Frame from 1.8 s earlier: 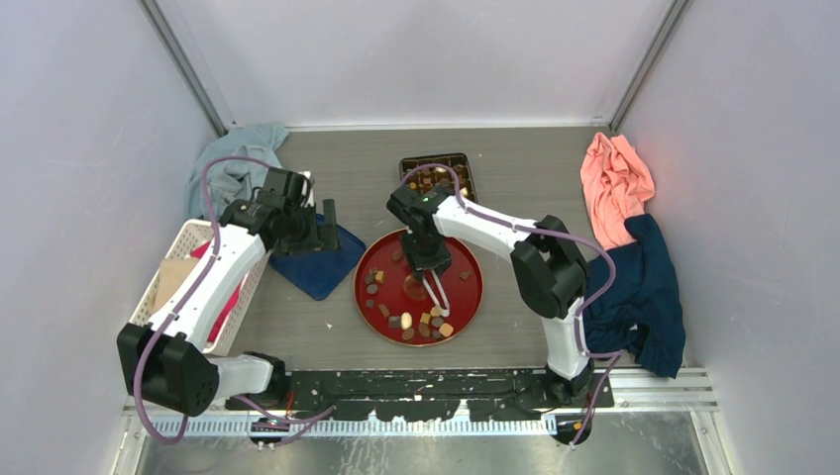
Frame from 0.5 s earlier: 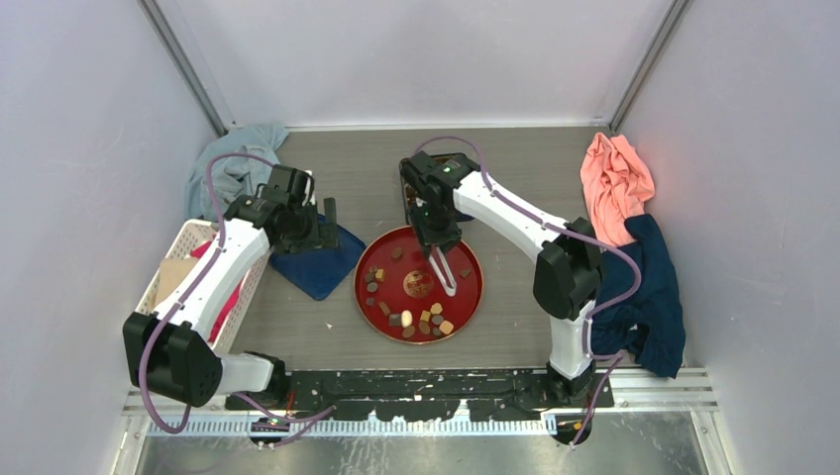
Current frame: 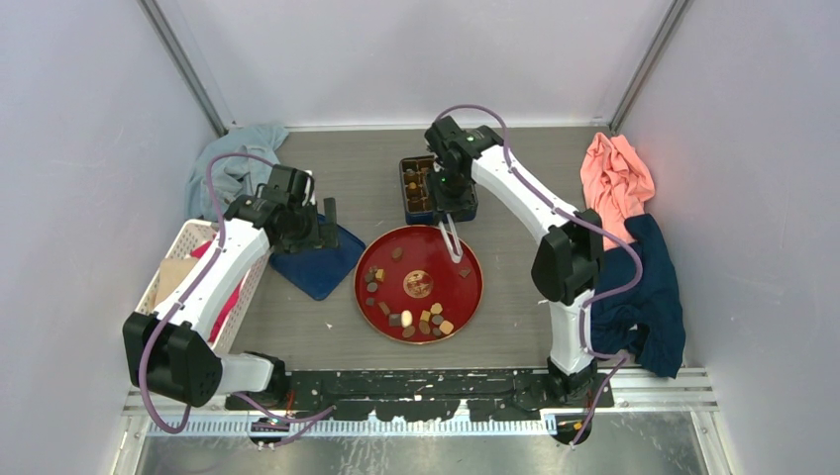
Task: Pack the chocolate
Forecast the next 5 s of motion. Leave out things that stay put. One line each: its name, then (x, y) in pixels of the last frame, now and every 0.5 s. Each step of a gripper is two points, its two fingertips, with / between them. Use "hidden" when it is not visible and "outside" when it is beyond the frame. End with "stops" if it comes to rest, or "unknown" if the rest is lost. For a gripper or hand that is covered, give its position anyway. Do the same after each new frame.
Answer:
metal tongs: (449, 236) (441, 244) (437, 246) (434, 244) (435, 248) (435, 249) (435, 250) (436, 250) (440, 252) (445, 279) (440, 336)
robot's right gripper: (436, 224)/(450, 222) (429, 235)/(442, 233) (425, 237)/(438, 235) (422, 235)/(435, 232) (424, 240)/(437, 237) (424, 241)/(437, 238) (424, 240)/(437, 238) (424, 240)/(438, 238) (428, 234)/(437, 233) (433, 278)/(441, 274) (418, 330)/(429, 321)

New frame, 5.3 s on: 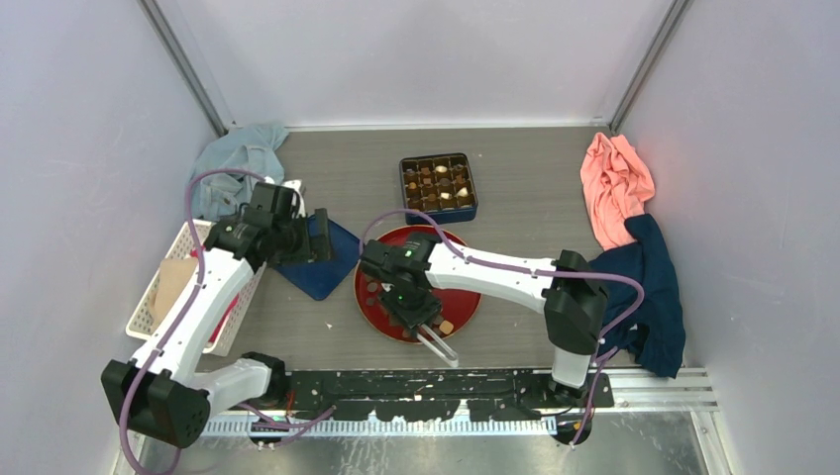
metal tongs: (436, 344) (430, 346) (426, 348) (423, 346) (429, 323) (454, 280) (452, 253) (450, 247) stops
robot's left gripper: (297, 259)/(333, 254) (294, 264)/(331, 259) (293, 267)/(329, 262) (291, 270)/(328, 265) (291, 270)/(327, 264) (294, 265)/(330, 259) (307, 241)/(342, 237) stops
robot's right gripper: (415, 335)/(426, 326) (410, 334)/(424, 324) (409, 341)/(423, 331) (407, 340)/(418, 332) (413, 313)/(423, 307) (443, 263)/(455, 261) (440, 238)/(452, 237) stops

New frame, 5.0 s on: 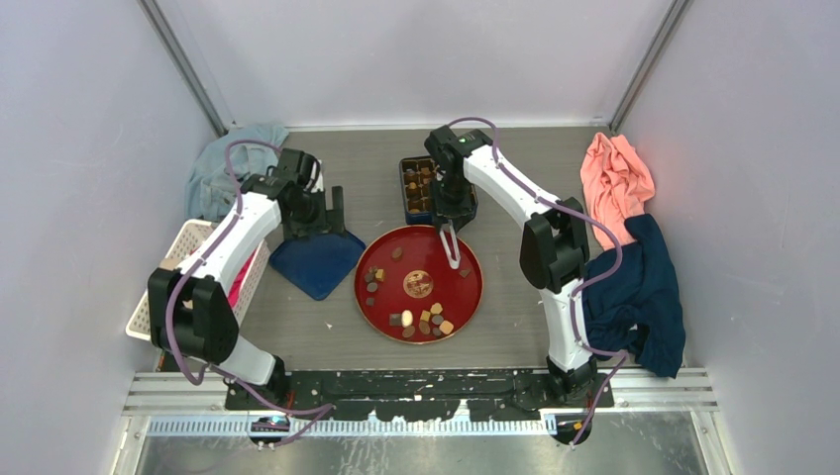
metal tongs: (449, 244) (444, 240) (456, 230) (467, 240) (472, 281) (478, 332) (476, 343) (474, 344) (475, 344) (472, 333) (469, 322)
robot's left gripper: (310, 239)/(344, 234) (309, 239)/(343, 235) (309, 239)/(343, 235) (309, 239)/(344, 235) (310, 239)/(344, 234) (306, 253)/(340, 247) stops
robot's right gripper: (438, 233)/(453, 232) (430, 231)/(445, 231) (443, 219)/(457, 220) (457, 225)/(471, 226) (465, 256)/(480, 256) (461, 322)/(475, 316) (458, 334)/(473, 327) (455, 337)/(470, 330) (456, 338)/(470, 330) (452, 338)/(465, 331) (451, 316)/(464, 310)

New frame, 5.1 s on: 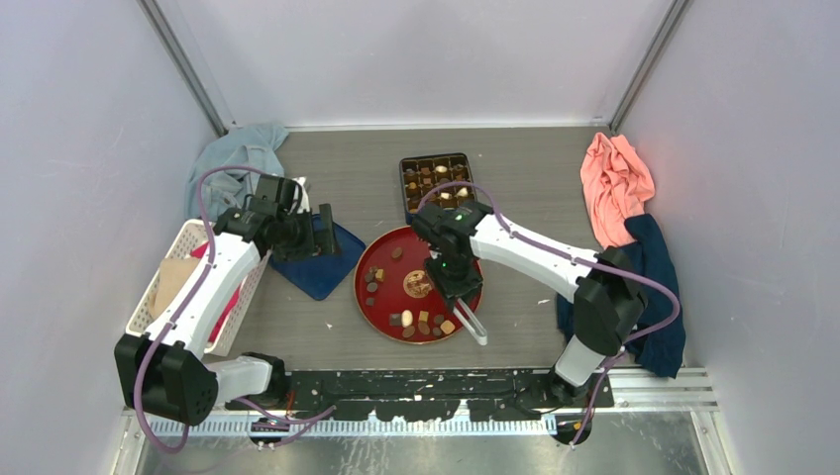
metal tongs: (469, 320) (464, 281) (463, 249) (460, 239) (458, 238) (458, 237) (459, 238) (464, 245) (467, 274) (473, 338) (474, 355)
robot's right gripper: (451, 310)/(464, 304) (455, 259)/(468, 257) (454, 236)/(467, 236) (450, 229)/(463, 229) (450, 229)/(462, 229) (450, 228)/(462, 228) (448, 227)/(462, 228) (450, 225)/(459, 225) (454, 257)/(464, 255) (459, 328)/(469, 324) (458, 342)/(471, 337)

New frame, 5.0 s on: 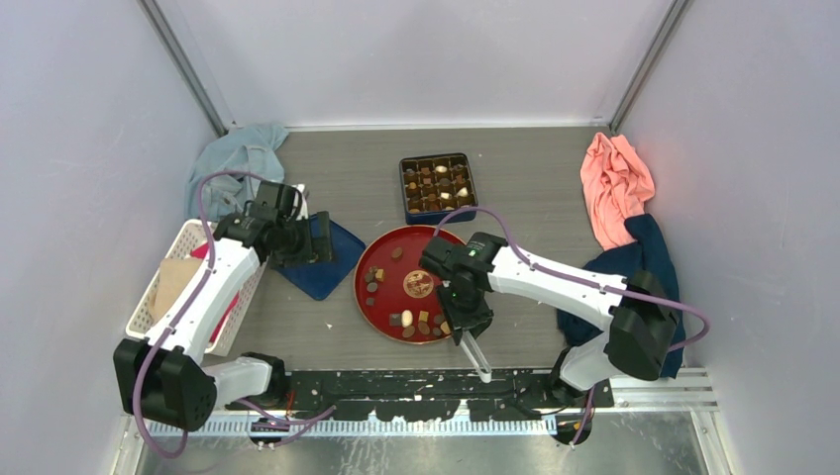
metal tongs: (474, 356) (469, 358) (467, 358) (469, 360) (472, 365) (464, 350) (470, 302) (478, 259) (478, 237) stops
robot's right gripper: (458, 342)/(471, 338) (452, 345)/(467, 341) (451, 349)/(467, 343) (451, 351)/(467, 345) (455, 354)/(469, 348) (447, 338)/(460, 333) (456, 288)/(470, 285) (469, 249)/(482, 247) (473, 227)/(485, 226) stops

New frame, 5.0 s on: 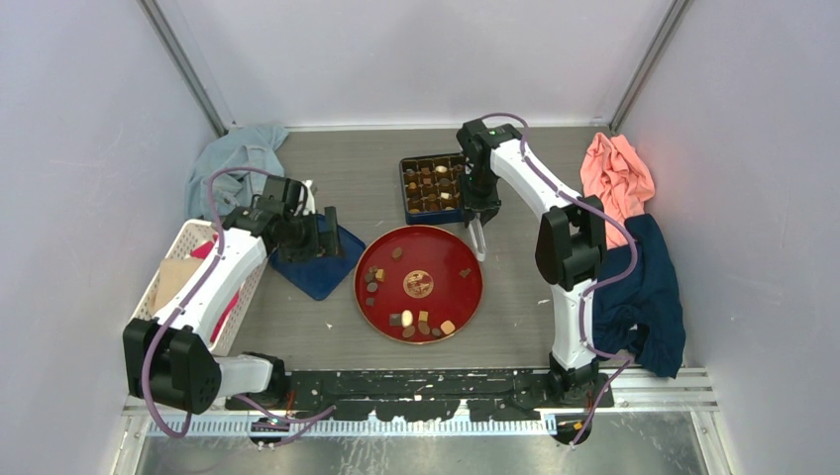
metal tongs: (476, 235) (476, 242) (476, 243) (477, 241) (480, 232) (486, 226) (515, 242) (542, 254) stops
blue box lid: (318, 257) (318, 257) (318, 257) (318, 257) (318, 257) (318, 257) (318, 257) (318, 257) (318, 257) (322, 251) (327, 223)
robot's left gripper: (309, 259)/(342, 254) (309, 258)/(343, 253) (310, 258)/(343, 253) (310, 258)/(343, 252) (310, 258)/(343, 252) (303, 250)/(338, 244) (279, 260)/(316, 252) (262, 283)/(296, 270) (277, 296)/(302, 282) (298, 289)/(302, 286) (286, 239)/(287, 239)
robot's right gripper: (468, 226)/(480, 225) (468, 230)/(480, 230) (469, 232)/(482, 232) (468, 231)/(482, 231) (468, 227)/(481, 226) (478, 207)/(489, 207) (525, 235)/(535, 236) (516, 226)/(545, 232) (517, 210)/(547, 218) (517, 221)/(547, 230) (502, 188)/(531, 198)

